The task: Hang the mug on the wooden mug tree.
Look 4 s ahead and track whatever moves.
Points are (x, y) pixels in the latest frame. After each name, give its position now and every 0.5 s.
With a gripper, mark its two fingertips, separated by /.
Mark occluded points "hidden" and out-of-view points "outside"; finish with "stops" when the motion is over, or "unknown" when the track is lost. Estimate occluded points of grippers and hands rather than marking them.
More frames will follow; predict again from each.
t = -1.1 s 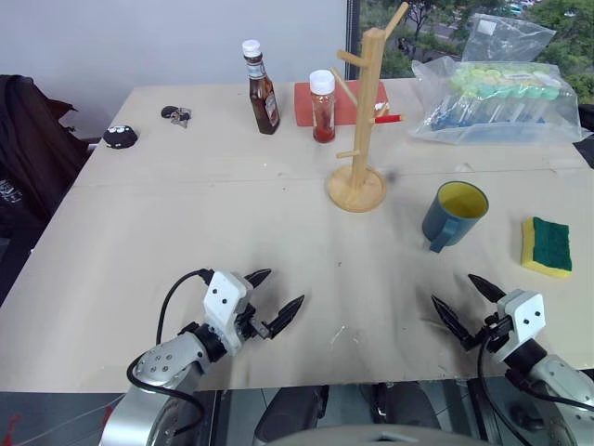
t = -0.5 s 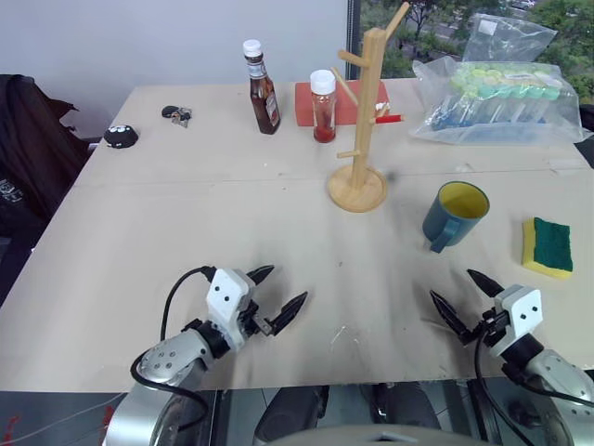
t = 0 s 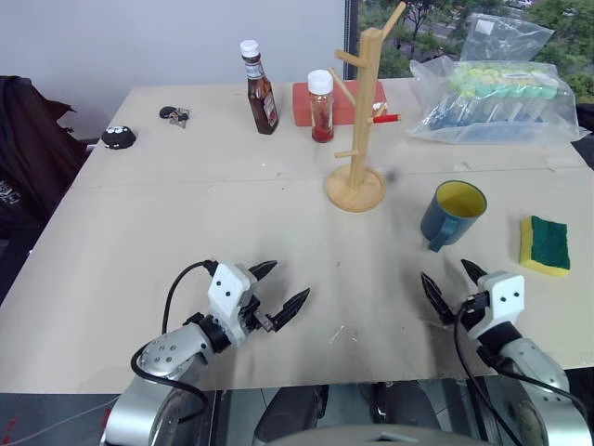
blue mug with yellow interior: (454, 215) (452, 214) (448, 211) (453, 211) (453, 214) (444, 215) (415, 164) (395, 151) (374, 137)
left gripper: (278, 261)/(310, 288) (305, 245)/(331, 289) (311, 236)/(335, 283) (316, 232)/(340, 281) (322, 235)/(344, 285) (319, 232)/(343, 280) (296, 190)/(332, 225) (286, 177)/(327, 211) (275, 164)/(322, 197)
right gripper: (421, 272)/(461, 259) (417, 247)/(457, 239) (431, 239)/(458, 238) (453, 240)/(476, 237) (469, 237)/(488, 234) (470, 216)/(479, 212) (431, 148)/(434, 140) (407, 131)/(410, 124) (383, 114)/(385, 107)

